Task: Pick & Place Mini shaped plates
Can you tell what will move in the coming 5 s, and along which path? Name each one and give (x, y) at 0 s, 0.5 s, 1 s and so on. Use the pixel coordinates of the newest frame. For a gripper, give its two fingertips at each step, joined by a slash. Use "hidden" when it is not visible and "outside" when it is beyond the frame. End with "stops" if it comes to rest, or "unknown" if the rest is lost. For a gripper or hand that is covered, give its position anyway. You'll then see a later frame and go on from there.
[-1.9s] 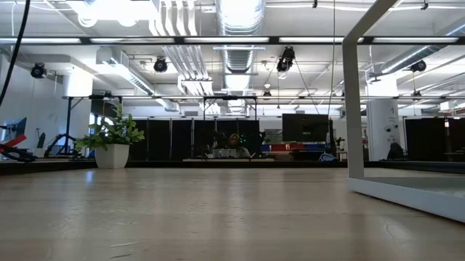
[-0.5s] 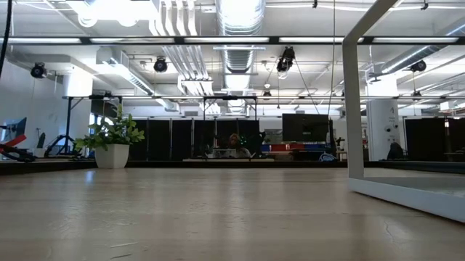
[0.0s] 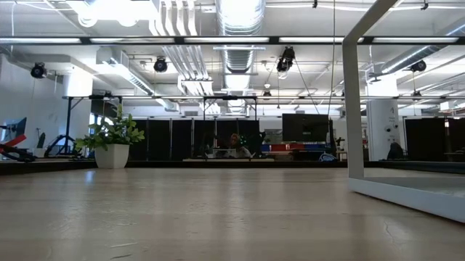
robot's left gripper: outside outside outside outside outside outside (104, 17)/(100, 11) (108, 37)/(104, 32) (109, 43)/(105, 38) (110, 49)/(107, 44) (113, 68)/(111, 65)
robot's right gripper: outside outside outside outside outside outside outside outside outside (402, 43)/(402, 44) (393, 54)/(393, 54)

